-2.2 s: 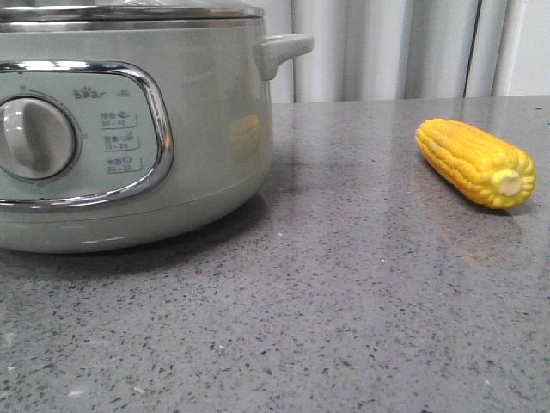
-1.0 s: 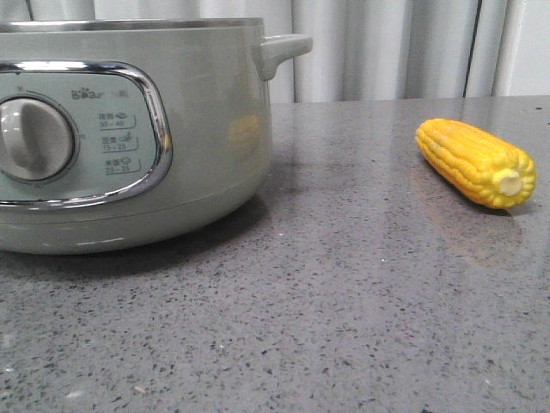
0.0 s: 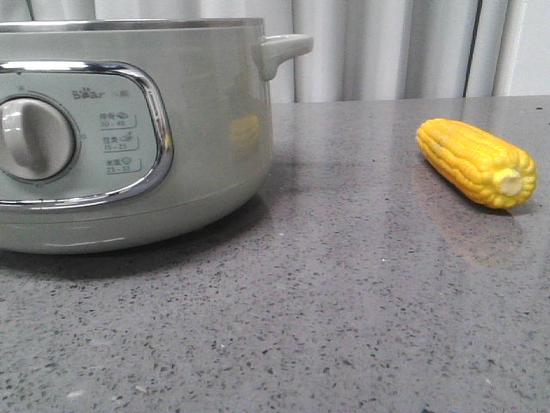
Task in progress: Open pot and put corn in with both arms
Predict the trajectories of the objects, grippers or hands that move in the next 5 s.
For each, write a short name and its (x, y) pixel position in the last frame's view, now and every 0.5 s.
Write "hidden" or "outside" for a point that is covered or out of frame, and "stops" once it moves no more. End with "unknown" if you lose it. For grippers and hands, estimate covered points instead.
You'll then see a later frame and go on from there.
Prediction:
yellow corn cob: (474, 163) (474, 163) (474, 163) (474, 163) hidden hidden hidden (162, 3) hidden hidden hidden

